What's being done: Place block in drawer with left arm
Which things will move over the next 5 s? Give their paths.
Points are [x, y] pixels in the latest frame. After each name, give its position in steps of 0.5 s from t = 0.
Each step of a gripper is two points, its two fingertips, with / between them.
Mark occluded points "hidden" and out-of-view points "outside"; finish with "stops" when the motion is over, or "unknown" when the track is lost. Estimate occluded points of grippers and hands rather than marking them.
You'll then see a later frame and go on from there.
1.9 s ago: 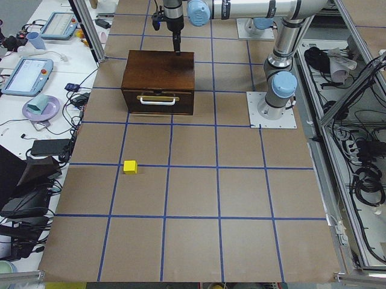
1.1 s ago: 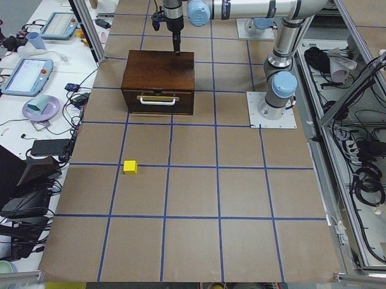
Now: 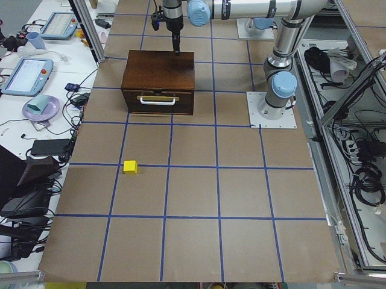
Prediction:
robot's left gripper: [178, 56]/[178, 44] [177, 57]/[177, 45] [174, 58]/[174, 46] [169, 70]/[168, 56] [161, 85]/[160, 70] [158, 108]/[159, 91] [155, 119]/[157, 102] stops

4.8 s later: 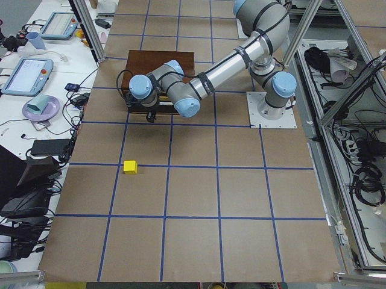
robot's left gripper: [155, 118]/[158, 101] [155, 119]/[158, 102] [155, 119]/[158, 102] [155, 119]/[158, 102] [153, 120]/[156, 103] [153, 121]/[156, 104] [152, 122]/[156, 106] [152, 123]/[156, 107] [150, 124]/[155, 108] stops

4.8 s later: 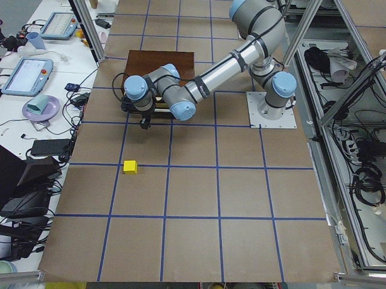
wooden drawer with white handle: [158, 96] [158, 97] [157, 98] [157, 99] [157, 100] [157, 101] [157, 103] [157, 104] stops
robot's left gripper: [149, 126]/[154, 109] [148, 126]/[154, 110] [147, 127]/[153, 112] [146, 129]/[153, 113] [145, 130]/[152, 115] [144, 132]/[152, 117] [144, 134]/[152, 118] [142, 136]/[151, 121] stops

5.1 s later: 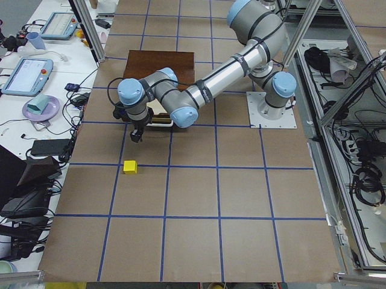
yellow block: [130, 167] [130, 167] [130, 167] [130, 167] [130, 167] [130, 167] [130, 167] [128, 168] [130, 147] [133, 121] [139, 111]
robot's left gripper: [141, 139]/[150, 123] [137, 154]/[143, 137] [131, 167]/[137, 150] [127, 176]/[131, 159] [126, 177]/[129, 159] [127, 176]/[129, 159] [128, 177]/[130, 160] [128, 173]/[129, 163] [125, 161]/[127, 151] [130, 129]/[132, 118] [140, 105]/[141, 95]

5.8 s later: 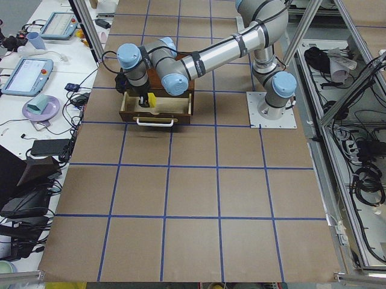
yellow block: [150, 100] [152, 102] [154, 104] stops
robot's left gripper: [148, 106]/[149, 96] [151, 108]/[152, 99] [153, 109]/[153, 99] [152, 111]/[153, 95] [153, 105]/[154, 89] [154, 83]/[157, 68] [161, 66]/[164, 53] [169, 59]/[173, 47] [178, 57]/[181, 45] [181, 58]/[185, 46] [183, 59]/[185, 47]

